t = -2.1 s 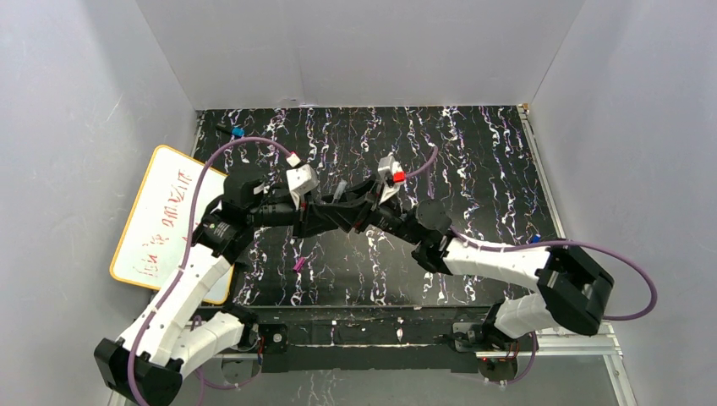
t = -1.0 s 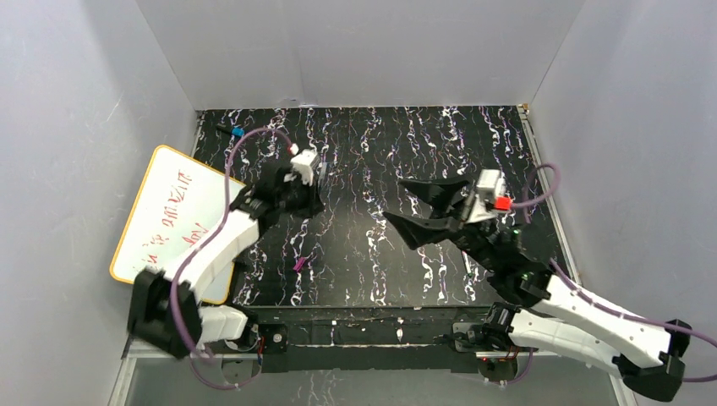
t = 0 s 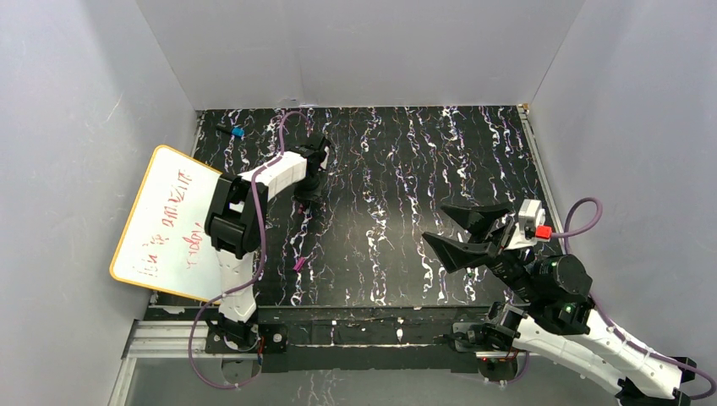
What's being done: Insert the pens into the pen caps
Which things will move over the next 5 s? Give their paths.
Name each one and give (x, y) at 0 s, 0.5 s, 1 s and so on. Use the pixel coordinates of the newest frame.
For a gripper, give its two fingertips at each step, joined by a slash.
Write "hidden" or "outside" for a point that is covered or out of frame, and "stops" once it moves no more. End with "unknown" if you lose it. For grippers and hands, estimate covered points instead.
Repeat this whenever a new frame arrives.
white pen: hidden hidden hidden (463, 252) (463, 252) (463, 252) (458, 254) (451, 253) (446, 250) (441, 228) (426, 203)
magenta pen cap: (299, 264) (299, 264) (299, 264) (299, 264) (299, 264) (299, 264) (299, 264) (304, 261) (313, 256) (343, 247) (366, 240)
robot's left gripper: (308, 206)/(312, 206) (308, 197)/(322, 199) (299, 179)/(327, 185) (301, 201)/(328, 207) (295, 223)/(320, 227) (292, 247)/(316, 247) (295, 262)/(314, 261) (301, 269)/(301, 269) (335, 252)/(336, 252) (357, 243)/(375, 244) (365, 213)/(386, 217)
robot's right gripper: (423, 231)/(440, 205) (417, 224)/(439, 202) (413, 210)/(440, 208) (446, 219)/(467, 221) (452, 240)/(472, 245) (453, 247)/(471, 252) (456, 247)/(456, 247) (453, 242)/(453, 243) (448, 236)/(448, 236) (447, 229)/(447, 229) (411, 174)/(411, 174)

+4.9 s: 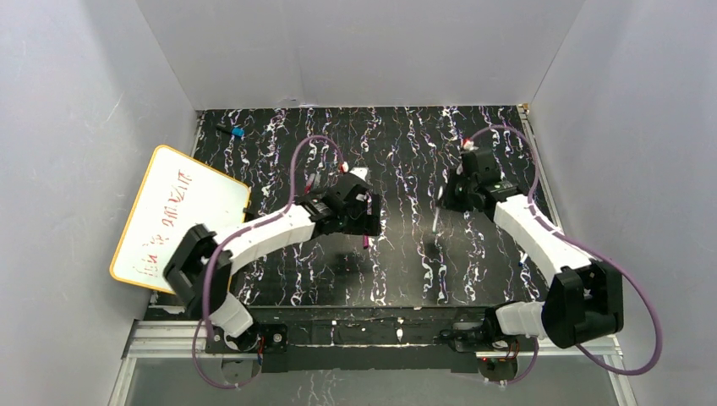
white pen: (437, 210) (390, 182) (365, 187) (361, 186) (365, 182) (366, 180) (358, 186) (298, 196) stops
robot's left gripper: (357, 229)/(380, 229) (370, 218)/(388, 226) (376, 207)/(390, 218) (376, 206)/(385, 212) (376, 207)/(383, 213) (376, 206)/(377, 207) (352, 211)/(353, 212) (307, 224)/(308, 224) stops
robot's right gripper: (438, 204)/(439, 204) (389, 173)/(389, 173) (364, 184)/(364, 184) (361, 183)/(361, 183) (365, 178)/(366, 178) (366, 176)/(366, 176) (381, 187)/(410, 184) (385, 245)/(410, 240) (360, 224)/(376, 220) (363, 234)/(374, 231) (363, 238)/(366, 237)

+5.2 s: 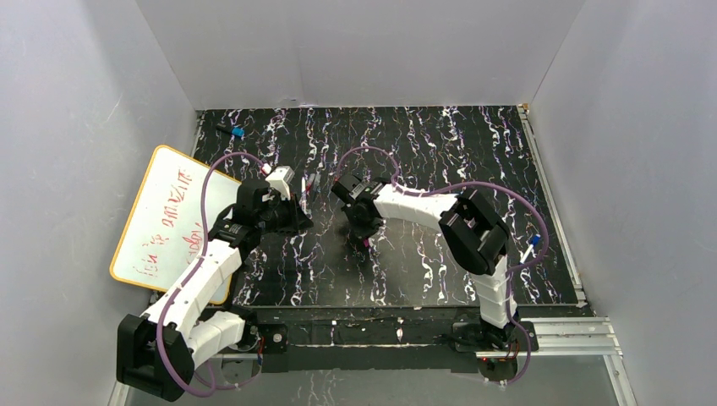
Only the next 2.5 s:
magenta pen cap: (366, 240) hidden hidden hidden hidden (376, 259)
robot's right gripper: (364, 237)/(365, 237) (378, 232)/(378, 232) (371, 252)/(371, 241) (364, 245)/(370, 213) (354, 225)/(377, 206) (372, 251)/(395, 240)

